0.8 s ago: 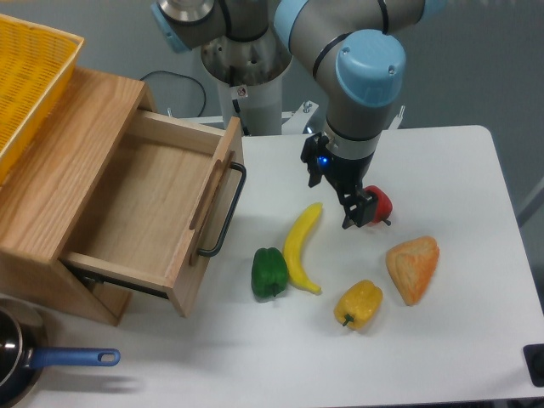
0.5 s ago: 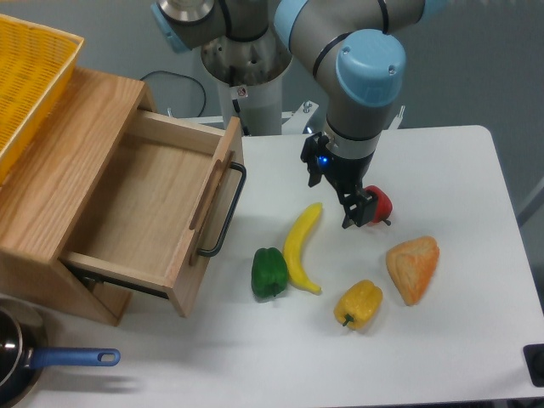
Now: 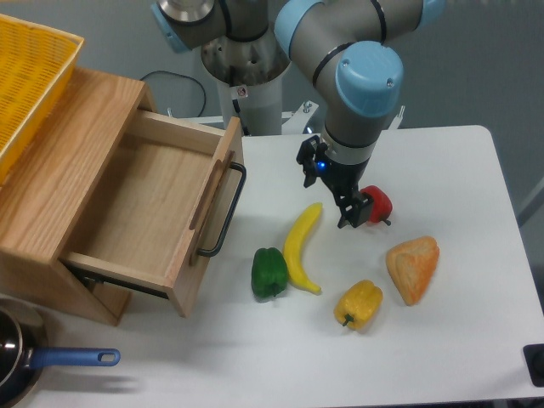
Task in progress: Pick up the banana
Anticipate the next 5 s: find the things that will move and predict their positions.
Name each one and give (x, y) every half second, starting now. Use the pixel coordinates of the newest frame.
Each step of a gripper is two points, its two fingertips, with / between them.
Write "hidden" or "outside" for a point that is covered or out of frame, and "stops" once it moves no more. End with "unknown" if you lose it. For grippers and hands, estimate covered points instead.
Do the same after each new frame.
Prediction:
gripper: (340, 224)/(309, 187) (337, 218)/(305, 183) (335, 222)/(300, 190) (334, 227)/(300, 196) (326, 239)/(292, 209) (325, 241)/(291, 213) (325, 244)/(292, 217) (320, 250)/(288, 222) (315, 257)/(284, 228) stops

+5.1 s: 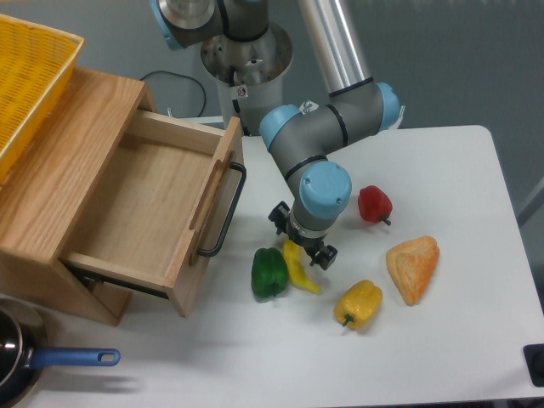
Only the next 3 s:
yellow banana: (297, 248) (297, 248) (297, 248) (300, 252) (303, 256) (311, 257) (318, 258)
green bell pepper: (269, 273) (269, 273) (269, 273) (258, 274) (250, 275) stops
gripper: (313, 259)/(282, 231) (312, 259)/(282, 231) (310, 258)/(282, 233) (306, 255)/(286, 238) (307, 256)/(292, 243) (316, 261)/(299, 247) (325, 262)/(308, 247)

